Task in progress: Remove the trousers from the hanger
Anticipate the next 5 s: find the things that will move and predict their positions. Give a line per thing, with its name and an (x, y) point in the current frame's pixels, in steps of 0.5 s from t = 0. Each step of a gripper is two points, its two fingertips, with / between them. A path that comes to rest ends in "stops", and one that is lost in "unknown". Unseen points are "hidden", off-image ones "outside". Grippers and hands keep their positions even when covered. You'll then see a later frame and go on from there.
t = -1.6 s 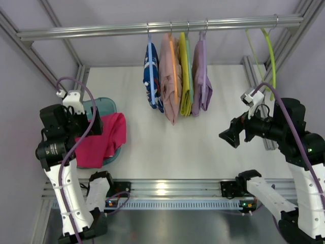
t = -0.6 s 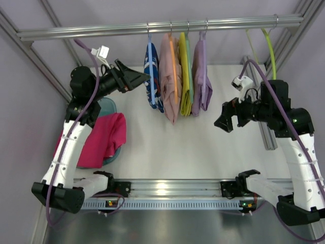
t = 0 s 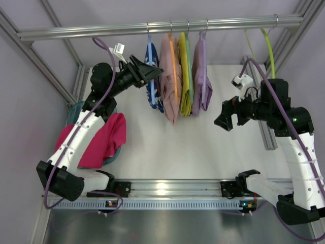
blue patterned trousers: (153, 78) (154, 88) (155, 93) (154, 86) (151, 87) (145, 89) (144, 86) (146, 84) (147, 81) (147, 82) (150, 97)
light blue hanger: (151, 68) (152, 66) (152, 62) (151, 57) (148, 69) (146, 85) (145, 86) (145, 84) (145, 82) (145, 85) (147, 94)
robot's left gripper: (159, 73)/(163, 70) (161, 67)/(162, 67) (162, 62)/(162, 60) (160, 53)/(161, 51) (155, 69)/(155, 68) (157, 96)/(158, 96) (154, 100)/(155, 100) (153, 100)/(153, 100) (153, 99)/(154, 100) (138, 89)/(147, 98) (116, 108)/(132, 123)
robot's right gripper: (214, 122)/(229, 112) (215, 118)/(230, 109) (213, 116)/(229, 107) (213, 115)/(228, 106) (207, 107)/(221, 100) (186, 92)/(198, 84) (156, 77)/(169, 72) (153, 75)/(165, 70) (131, 80)/(137, 80) (133, 84)/(133, 84) (133, 92)/(133, 92)

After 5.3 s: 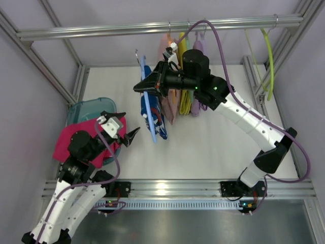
blue patterned trousers: (153, 103) (151, 101) (149, 97) (147, 96) (144, 95) (142, 88) (128, 70) (89, 75) (50, 112) (64, 135) (86, 135)
light blue hanger: (147, 97) (145, 94) (144, 91) (149, 90) (155, 92) (159, 95) (162, 101) (162, 103) (162, 108) (161, 111) (163, 113)
robot's left gripper: (126, 113)/(139, 127) (132, 104)/(147, 118) (128, 95)/(145, 105) (141, 96)/(143, 97) (132, 90)/(134, 91) (129, 78)/(131, 79) (113, 56)/(115, 56) (66, 48)/(69, 48) (35, 103)/(38, 103) (57, 128)/(60, 127) (92, 109)/(94, 109)
robot's right gripper: (133, 89)/(133, 89) (132, 84)/(132, 85) (132, 82)/(132, 82) (129, 86)/(130, 86) (149, 85)/(149, 85) (149, 93)/(149, 94) (150, 98)/(150, 98) (151, 101)/(151, 101) (154, 118)/(154, 118) (156, 124)/(156, 124) (159, 126)/(159, 126)

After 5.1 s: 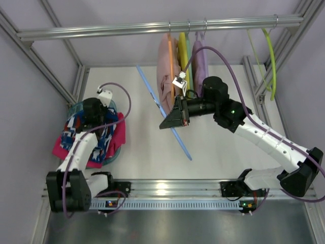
light blue hanger: (164, 113) (165, 114) (153, 120) (137, 136) (137, 141) (137, 138) (135, 133) (133, 131) (136, 128) (155, 108) (208, 91)
robot's left gripper: (95, 110)/(98, 111) (93, 98)/(111, 104) (110, 105)/(125, 126) (119, 109)/(127, 126) (124, 117)/(124, 117) (123, 117)/(123, 118) (120, 113)/(120, 114) (119, 112)/(119, 113) (118, 109)/(122, 118) (110, 94)/(125, 117) (104, 74)/(122, 88)
robot's right gripper: (159, 126)/(159, 126) (163, 129)/(163, 129) (152, 134)/(152, 134) (135, 151)/(135, 151) (138, 148)/(138, 148) (147, 125)/(153, 113) (163, 145)/(168, 130) (159, 145)/(160, 142) (163, 142)/(163, 141) (182, 129)/(183, 129) (225, 129)/(225, 128)

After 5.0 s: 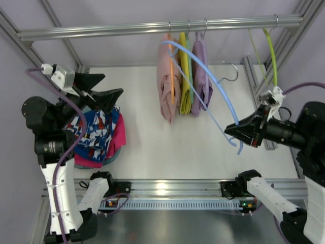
light blue hanger: (208, 91) (240, 99) (251, 87) (252, 64) (253, 57) (258, 56) (271, 52) (266, 62) (258, 63) (251, 90) (251, 88)
robot's left gripper: (104, 74)/(122, 88) (104, 79)/(120, 84) (103, 95)/(121, 101) (103, 101)/(121, 107) (102, 101)/(120, 106) (101, 101)/(120, 107) (102, 102)/(120, 107) (102, 105)/(120, 110) (105, 107)/(123, 119) (124, 71)/(135, 92) (219, 91)/(215, 106)
robot's right gripper: (225, 129)/(225, 128) (244, 137)/(245, 136) (245, 111)/(246, 112) (250, 78)/(251, 78) (251, 71)/(252, 72) (260, 73)/(261, 73) (268, 70)/(269, 70) (265, 80)/(266, 80) (256, 81)/(257, 81) (251, 113)/(251, 113) (250, 114)/(251, 114)

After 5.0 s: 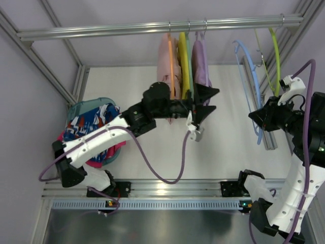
light blue hanger: (251, 88) (242, 92) (240, 98) (238, 100) (240, 104) (243, 102) (246, 95) (261, 81) (267, 58) (267, 53) (265, 59)
robot's left gripper: (219, 91)/(215, 106) (251, 97)/(245, 107) (235, 100)/(232, 108) (249, 95)/(246, 102) (253, 98)/(252, 98) (255, 91)/(255, 91) (255, 87)/(255, 88) (245, 75)/(246, 95) (189, 65)/(203, 94) (166, 67)/(181, 92) (149, 62)/(167, 85)
robot's right gripper: (250, 114)/(251, 114) (243, 116)/(244, 116) (241, 122)/(241, 122) (239, 125)/(240, 125) (239, 125)/(242, 125) (244, 125)/(260, 124) (251, 124)/(253, 124) (263, 115)/(264, 115) (275, 80)/(276, 80) (274, 72)/(276, 72) (270, 81)/(271, 81)

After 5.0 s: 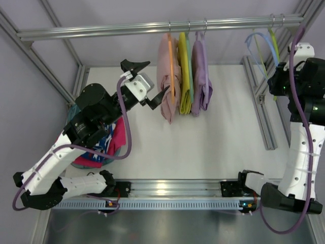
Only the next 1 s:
light blue hanger: (265, 58) (268, 61) (272, 62)
robot's left gripper: (150, 62)/(168, 85) (129, 61)/(150, 77) (102, 97)/(123, 103)
robot's right gripper: (270, 81)/(271, 81) (270, 86)/(274, 87) (251, 95)/(275, 93)

